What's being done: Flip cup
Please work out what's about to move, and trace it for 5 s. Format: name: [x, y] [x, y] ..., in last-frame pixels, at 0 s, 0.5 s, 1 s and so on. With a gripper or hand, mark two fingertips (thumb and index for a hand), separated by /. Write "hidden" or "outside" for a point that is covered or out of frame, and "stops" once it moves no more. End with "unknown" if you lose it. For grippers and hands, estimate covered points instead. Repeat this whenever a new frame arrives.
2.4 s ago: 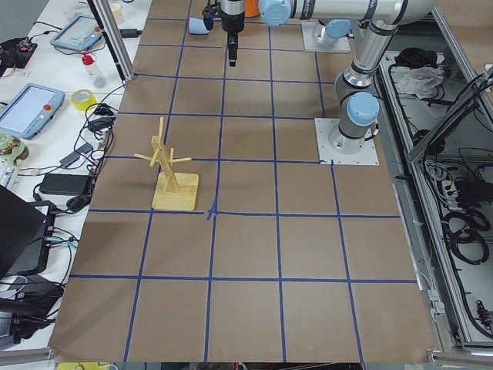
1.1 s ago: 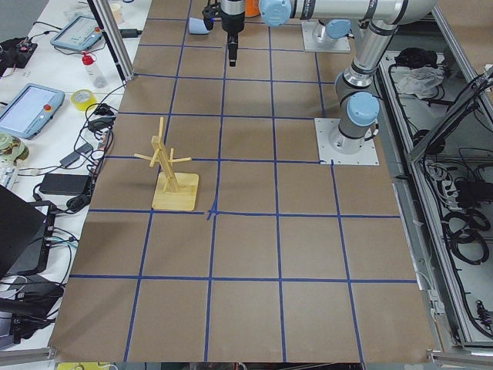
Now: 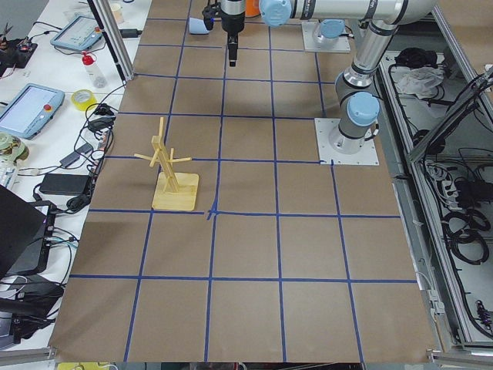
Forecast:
light blue cup: [199, 26] [199, 26] [199, 26] [199, 26] [196, 27] [192, 34] [197, 54] [202, 73] [206, 86] [209, 90] [206, 91]
robot's right gripper: outside [202, 10]/outside [199, 27]/[201, 18] [200, 35]/[202, 25] [199, 37]/[201, 28] [192, 43]/[190, 34] [198, 69]/[189, 60] [208, 82]/[195, 75] [216, 91]/[202, 86] [218, 94]/[204, 91] [218, 92]/[200, 87]

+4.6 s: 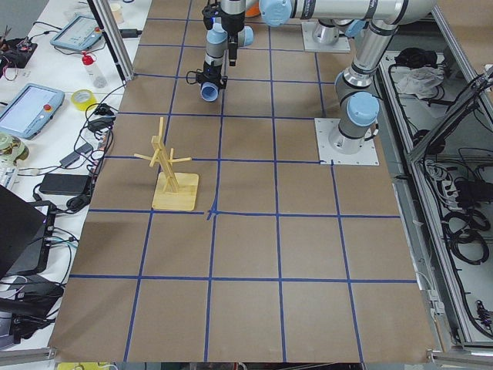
light blue cup: [210, 91] [205, 91] [205, 91] [205, 91] [205, 91] hidden hidden hidden hidden [187, 98] [184, 111]
human hand: outside outside outside outside [65, 8]/[68, 3] [44, 8]/[50, 4] [24, 8]/[31, 6] [11, 8]/[18, 7] outside outside outside
robot's left gripper: [232, 67]/[232, 52] [232, 67]/[232, 52] [230, 69]/[230, 54] [210, 85]/[211, 67] [200, 100]/[202, 81] [199, 100]/[199, 80] [201, 93]/[199, 75] [203, 89]/[201, 78] [199, 79]/[199, 78] [187, 88]/[187, 87] [182, 113]/[182, 113]
robot's right gripper: [218, 95]/[204, 91] [217, 91]/[200, 86] [210, 81]/[199, 70] [204, 61]/[201, 48] [203, 55]/[203, 42] [201, 53]/[202, 41] [201, 53]/[202, 41] [199, 49]/[202, 38] [206, 15]/[209, 5] outside outside

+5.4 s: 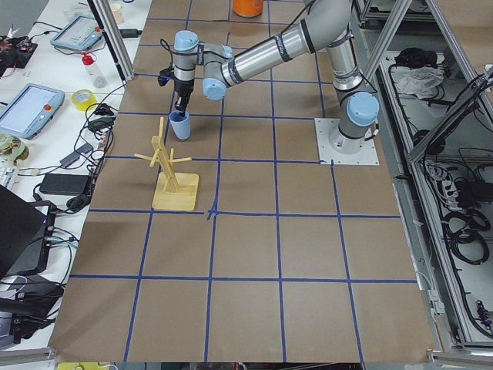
robot's left gripper: [182, 116]/[183, 116] [183, 113]/[184, 112] [182, 113]/[185, 107] [190, 90]/[198, 77] [214, 68]/[219, 54] [227, 65]/[226, 51] [231, 64]/[229, 50] stops

